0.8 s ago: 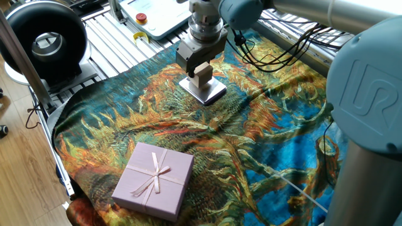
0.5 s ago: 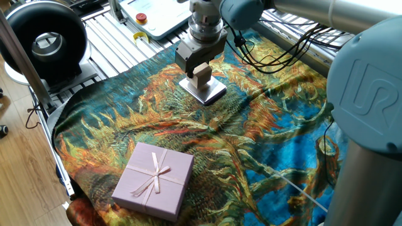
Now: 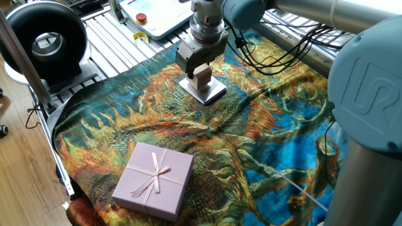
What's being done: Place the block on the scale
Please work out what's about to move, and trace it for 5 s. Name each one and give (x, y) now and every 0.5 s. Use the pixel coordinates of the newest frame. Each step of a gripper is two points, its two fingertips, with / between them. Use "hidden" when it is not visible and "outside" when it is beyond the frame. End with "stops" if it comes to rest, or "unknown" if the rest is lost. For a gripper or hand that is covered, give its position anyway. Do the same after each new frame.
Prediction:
gripper: (197, 73)/(199, 72) (199, 74)/(200, 73) (199, 74)/(201, 73) (200, 75)/(202, 74) (198, 76)/(199, 76) (197, 77)/(199, 76) (198, 78)/(199, 77) (196, 79)/(201, 76) stops

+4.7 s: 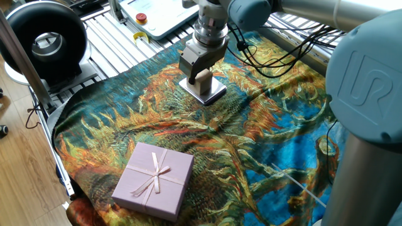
gripper: (193, 81)/(203, 76) (194, 81)/(204, 75) (191, 83)/(205, 74) (189, 82)/(204, 73) (187, 81)/(205, 69) (188, 77)/(206, 65) (193, 67)/(207, 57) (194, 58)/(210, 48) (204, 46)/(206, 45) (201, 44)/(203, 43) (199, 44)/(201, 44)

